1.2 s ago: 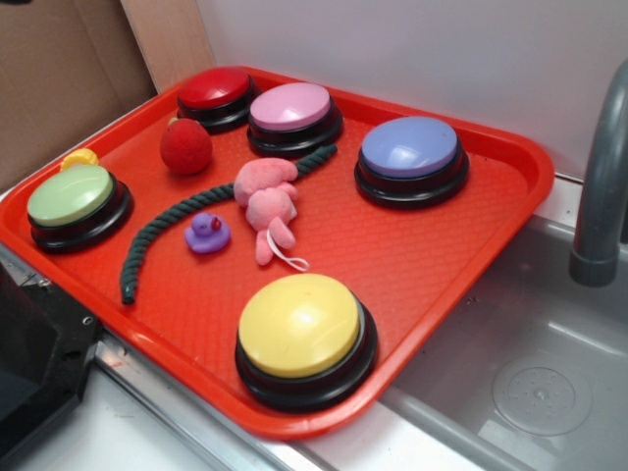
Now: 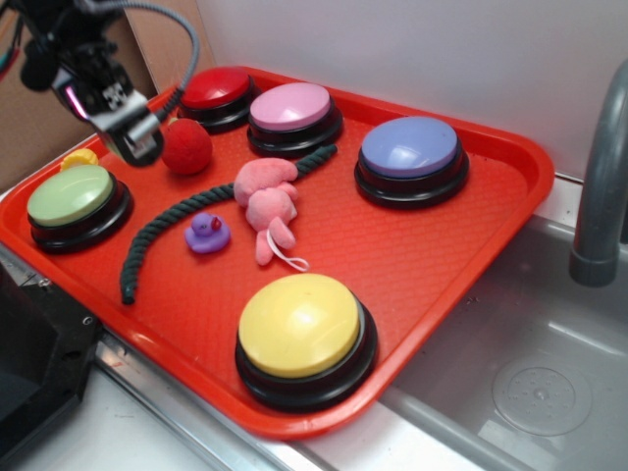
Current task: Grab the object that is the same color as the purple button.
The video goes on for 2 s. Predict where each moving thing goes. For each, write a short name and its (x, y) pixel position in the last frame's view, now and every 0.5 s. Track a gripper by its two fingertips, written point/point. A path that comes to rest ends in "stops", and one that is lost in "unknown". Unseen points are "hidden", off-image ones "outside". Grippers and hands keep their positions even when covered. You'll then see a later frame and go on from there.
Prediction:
purple rubber duck: (207, 234) (207, 234) (207, 234) (196, 215) (189, 204)
robot's right gripper: (116, 121)/(156, 153) (182, 194)/(224, 234) (198, 225)/(240, 263) (201, 224)/(234, 253) (168, 158)/(195, 173)

